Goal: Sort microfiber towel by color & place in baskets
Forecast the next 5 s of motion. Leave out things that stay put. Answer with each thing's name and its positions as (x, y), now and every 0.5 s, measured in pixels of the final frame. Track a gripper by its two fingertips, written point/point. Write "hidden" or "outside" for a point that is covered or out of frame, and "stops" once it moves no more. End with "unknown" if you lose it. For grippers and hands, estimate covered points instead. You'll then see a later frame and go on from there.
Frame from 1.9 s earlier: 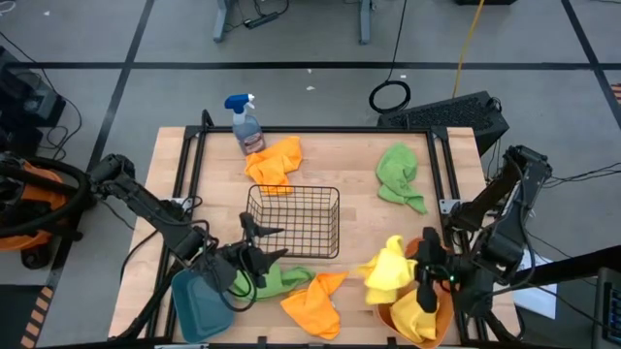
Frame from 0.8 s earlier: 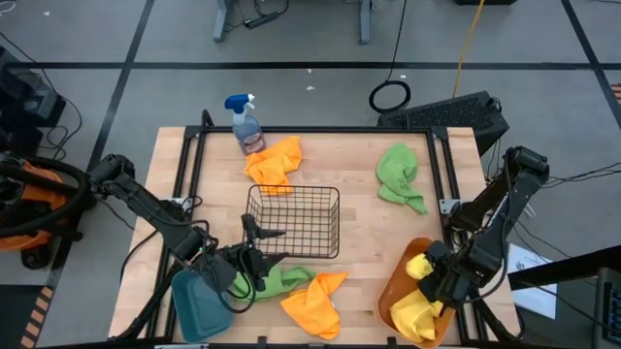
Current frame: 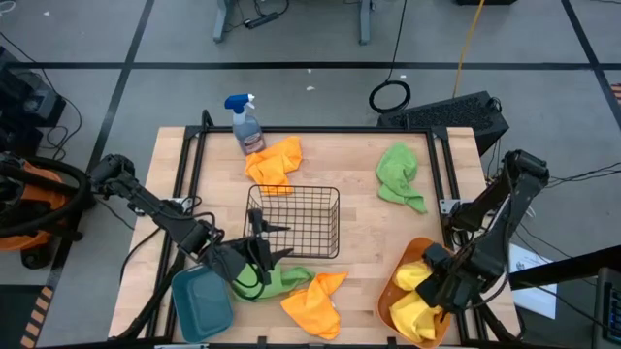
green microfiber towel: (265, 280) (265, 280) (265, 280) (265, 280) (265, 280) (266, 280) (270, 278) (274, 276) (279, 274) (280, 268) (278, 259)
robot's left gripper: (291, 229)/(293, 248) (290, 228)/(292, 248) (291, 232)/(292, 251) (289, 227)/(291, 244) (270, 274)/(268, 289) (270, 275)/(268, 296) (272, 273)/(272, 288) (270, 284)/(270, 285) (270, 274)/(270, 275) (276, 271)/(276, 272) (277, 264)/(277, 265)
robot's right gripper: (435, 286)/(442, 281) (429, 293)/(430, 292) (413, 275)/(418, 269) (365, 257)/(369, 251) (346, 266)/(350, 259) (343, 265)/(347, 258) (341, 262)/(345, 255) (338, 266)/(341, 258) (312, 283)/(313, 275) (291, 289)/(296, 271) (292, 261)/(302, 243)

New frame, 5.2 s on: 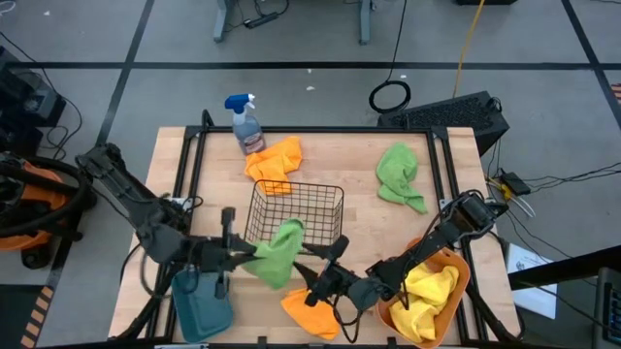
green microfiber towel: (277, 254) (270, 250) (267, 261) (278, 268) (281, 261) (284, 244) (292, 239) (305, 225) (313, 210) (316, 206) (312, 215)
robot's left gripper: (268, 254)/(268, 255) (262, 251)/(262, 252) (264, 248)/(264, 249) (280, 255)/(280, 256) (283, 260)/(283, 260) (283, 260)/(282, 262) (276, 250)/(274, 267) (263, 231)/(265, 247) stops
robot's right gripper: (293, 260)/(302, 243) (281, 256)/(283, 245) (285, 274)/(285, 274) (283, 267)/(285, 260) (279, 263)/(288, 241) (280, 247)/(281, 244) (290, 246)/(290, 245) (301, 219)/(302, 219) (307, 200)/(307, 199) (312, 197)/(314, 194) (304, 219)/(312, 208)

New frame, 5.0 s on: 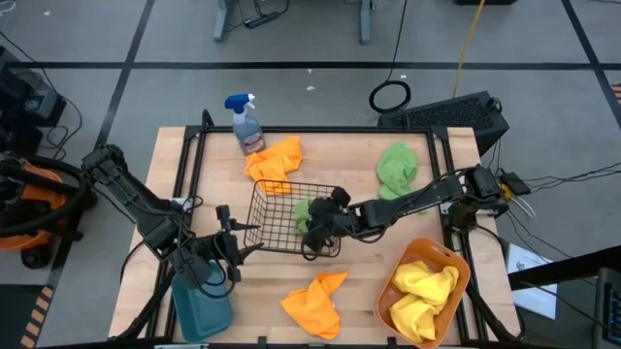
green microfiber towel: (399, 177) (399, 177) (399, 177) (399, 177) (399, 177) (399, 177) (400, 179) (393, 182) (374, 185) (337, 214) (319, 239)
robot's left gripper: (261, 227)/(264, 243) (261, 227)/(264, 244) (261, 228)/(264, 244) (261, 227)/(264, 243) (262, 226)/(265, 242) (264, 223)/(267, 238) (265, 224)/(268, 240) (266, 224)/(269, 240) (266, 224)/(269, 240) (271, 223)/(274, 239) (282, 223)/(284, 238)
robot's right gripper: (304, 219)/(312, 208) (299, 233)/(305, 216) (306, 217)/(313, 200) (333, 193)/(343, 176) (376, 175)/(389, 163) (383, 172)/(399, 162) (389, 192)/(404, 182) (395, 190)/(396, 189) (375, 184)/(375, 184) (347, 219)/(347, 219) (333, 245)/(334, 244)

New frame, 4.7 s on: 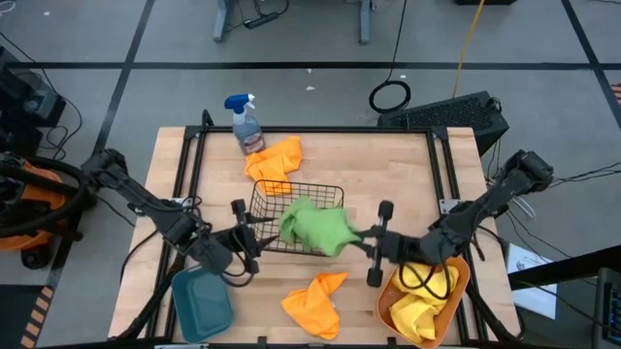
green microfiber towel: (325, 231) (314, 244) (305, 254) (299, 259) (299, 258) (299, 257) (297, 250) (296, 248) (296, 242) (291, 231) (282, 222)
robot's left gripper: (275, 220)/(278, 236) (281, 223)/(283, 238) (282, 234)/(283, 249) (288, 244)/(287, 260) (272, 249)/(271, 263) (278, 231)/(280, 243) (290, 232)/(293, 247) (297, 237)/(299, 253) (301, 242)/(301, 242) (290, 226)/(290, 226) (268, 215)/(268, 215)
robot's right gripper: (342, 235)/(342, 234) (331, 254)/(331, 253) (322, 265)/(323, 264) (312, 254)/(312, 253) (315, 258)/(315, 257) (314, 258)/(314, 257) (311, 251)/(311, 251) (306, 241)/(306, 240) (304, 234)/(305, 225) (304, 235)/(310, 216) (304, 237)/(310, 216)

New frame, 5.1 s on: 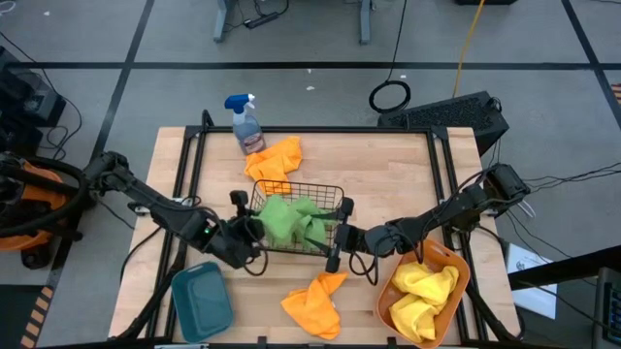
green microfiber towel: (279, 220) (290, 228) stops
robot's left gripper: (270, 212)/(270, 212) (272, 199)/(277, 217) (268, 201)/(275, 225) (262, 198)/(270, 223) (259, 202)/(266, 227) (258, 200)/(266, 225) (258, 199)/(266, 225) (253, 186)/(262, 209) (271, 161)/(274, 182) (272, 150)/(275, 169) (272, 152)/(282, 166)
robot's right gripper: (304, 236)/(310, 216) (304, 236)/(310, 216) (300, 226)/(303, 216) (292, 214)/(293, 214) (286, 219)/(286, 218) (291, 225)/(295, 212) (293, 222)/(295, 216) (299, 226)/(303, 214) (322, 279)/(326, 266) (331, 297)/(334, 282) (329, 293)/(332, 279)

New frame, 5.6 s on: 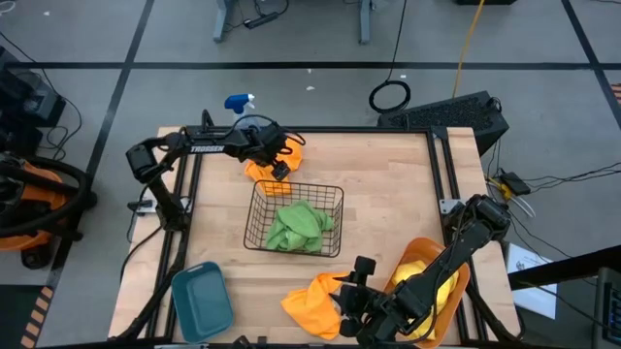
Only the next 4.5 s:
orange microfiber towel: (274, 164) (277, 164) (282, 151) (271, 173) (269, 207) (271, 215) (282, 222) (292, 238) (300, 244) (299, 238)
robot's left gripper: (270, 156)/(281, 168) (276, 162)/(282, 170) (284, 148)/(285, 149) (269, 161)/(269, 162) (269, 202)/(268, 203) (277, 222)/(277, 223) (274, 213)/(271, 230) (260, 226)/(252, 250) (276, 250)/(269, 274) (277, 246)/(279, 269)
robot's right gripper: (329, 293)/(333, 279) (326, 297)/(329, 282) (323, 293)/(326, 279) (299, 249)/(306, 236) (268, 225)/(281, 204) (268, 216)/(281, 197) (277, 226)/(278, 225) (288, 237)/(289, 236) (305, 239)/(305, 239) (301, 236)/(301, 235)

